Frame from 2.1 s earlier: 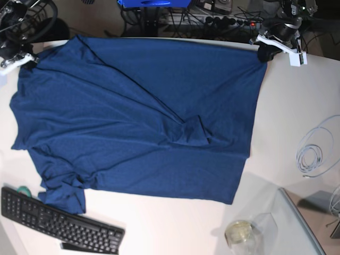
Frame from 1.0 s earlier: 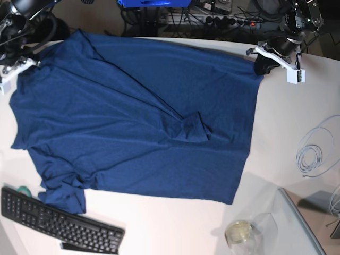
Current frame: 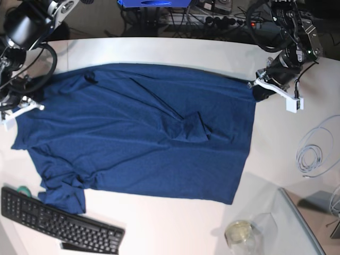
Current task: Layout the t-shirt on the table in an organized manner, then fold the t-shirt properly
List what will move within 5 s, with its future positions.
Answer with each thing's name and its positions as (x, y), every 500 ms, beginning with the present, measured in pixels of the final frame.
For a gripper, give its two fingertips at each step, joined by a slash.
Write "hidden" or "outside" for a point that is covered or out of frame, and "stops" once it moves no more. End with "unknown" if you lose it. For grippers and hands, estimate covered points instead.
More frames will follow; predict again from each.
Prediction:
robot's left gripper: (257, 98)/(256, 98) (254, 102)/(253, 103) (255, 106)/(254, 106) (255, 107)/(254, 108) (298, 102)/(280, 114) (313, 66)/(294, 73) (311, 62)/(292, 70) (311, 62)/(292, 69) (311, 64)/(292, 71) (307, 65)/(288, 72) (262, 76)/(240, 76)
robot's right gripper: (38, 102)/(37, 102) (39, 109)/(38, 109) (37, 108)/(37, 108) (32, 124)/(20, 114) (82, 124)/(65, 129) (91, 118)/(75, 123) (102, 107)/(85, 114) (96, 111)/(94, 112) (88, 116)/(86, 116) (84, 121)/(83, 122) (93, 122)/(76, 125)

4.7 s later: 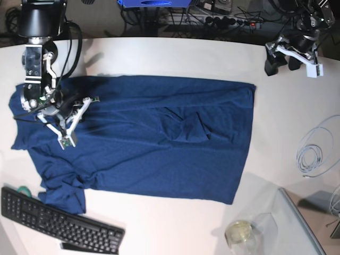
robot's left gripper: (288, 69)/(268, 73) (255, 81)/(244, 81) (246, 89)/(246, 89) (253, 90)/(241, 93) (261, 92)/(248, 98) (257, 98)/(244, 105) (242, 111)/(229, 117) (247, 130)/(235, 135) (252, 97)/(252, 97) (257, 96)/(247, 102) (247, 97)/(238, 103)
robot's right gripper: (83, 123)/(81, 123) (90, 128)/(79, 130) (89, 123)/(81, 125) (89, 123)/(81, 125) (90, 116)/(82, 118) stops

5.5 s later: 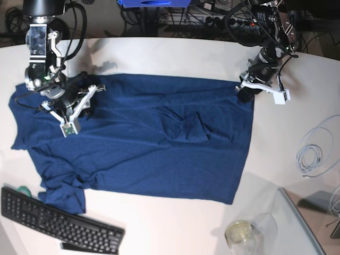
robot's left gripper: (243, 100)/(243, 101) (265, 86)/(265, 86) (277, 73)/(274, 75) (265, 82)/(261, 85) (260, 85)/(251, 91) (257, 88)/(252, 91) (272, 84)/(269, 85) (286, 75)/(286, 75) (243, 91)/(243, 91) (249, 108)/(238, 108) (240, 99)/(238, 99)
robot's right gripper: (90, 116)/(83, 118) (57, 127)/(50, 126) (16, 106)/(6, 95) (18, 107)/(7, 97) (18, 107)/(8, 97) (18, 107)/(8, 97) (54, 111)/(41, 108) (157, 94)/(157, 94) (129, 103)/(129, 103) (121, 106)/(120, 106) (121, 107)/(120, 107)

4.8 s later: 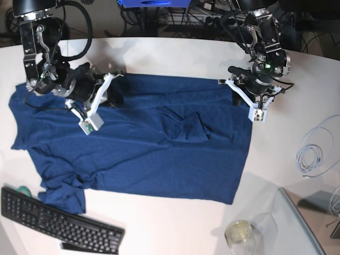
robot's left gripper: (247, 104)/(236, 103) (238, 100)/(238, 100) (239, 113)/(239, 113) (235, 127)/(235, 127) (247, 132)/(229, 131) (281, 84)/(260, 95) (271, 85)/(256, 96) (254, 98)/(243, 104) (256, 96)/(245, 102) (249, 98)/(237, 104) (245, 97)/(243, 98)
robot's right gripper: (121, 107)/(120, 107) (121, 107)/(120, 107) (121, 107)/(120, 107) (121, 107)/(120, 107) (121, 107)/(120, 108) (115, 106)/(115, 106) (106, 112)/(106, 112) stops

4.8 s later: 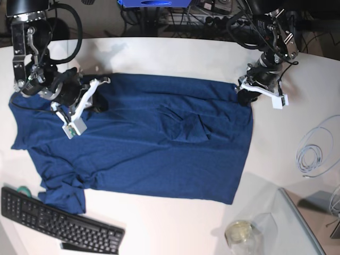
blue t-shirt: (131, 136) (131, 136) (131, 136) (131, 136) (131, 137) (131, 137) (134, 143) (135, 140) (135, 126) (134, 120) (132, 114)
robot's left gripper: (246, 98)/(241, 100) (244, 97)/(243, 98) (244, 97)/(243, 98) (246, 97)/(245, 97) (246, 97)/(245, 97) (246, 95)/(245, 96) (253, 92)/(252, 92) (266, 125)/(264, 125) (255, 82)/(254, 82) (253, 70)/(252, 70) (254, 67)/(253, 67)
robot's right gripper: (105, 113)/(105, 113) (102, 115)/(102, 115) (18, 106)/(7, 94) (33, 97)/(28, 85) (27, 103)/(24, 93) (28, 103)/(27, 97) (21, 96)/(20, 96) (7, 135)/(6, 134) (22, 80)/(21, 79) (21, 76)/(21, 75) (22, 67)/(21, 66)

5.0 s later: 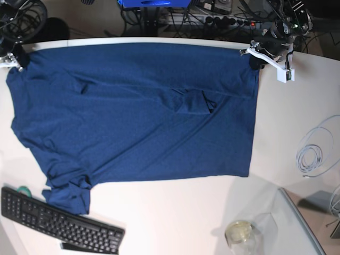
blue t-shirt: (132, 114) (132, 113) (132, 113) (132, 113) (132, 113) (133, 113) (134, 113) (136, 113) (140, 113) stops
robot's left gripper: (254, 67)/(253, 67) (256, 69)/(255, 69) (256, 68)/(255, 69) (290, 64)/(274, 70) (309, 74)/(294, 80) (309, 73)/(293, 79) (307, 73)/(292, 79) (308, 74)/(292, 80) (308, 74)/(292, 80) (308, 70)/(292, 76) (308, 69)/(292, 75)
robot's right gripper: (22, 67)/(21, 66) (22, 63)/(22, 63) (24, 68)/(20, 59) (3, 93)/outside (15, 156)/(6, 147) (21, 144)/(12, 137) (20, 146)/(20, 146) (24, 136)/(23, 136) (37, 123)/(26, 118) (48, 151)/(36, 147) (46, 147)/(42, 145)

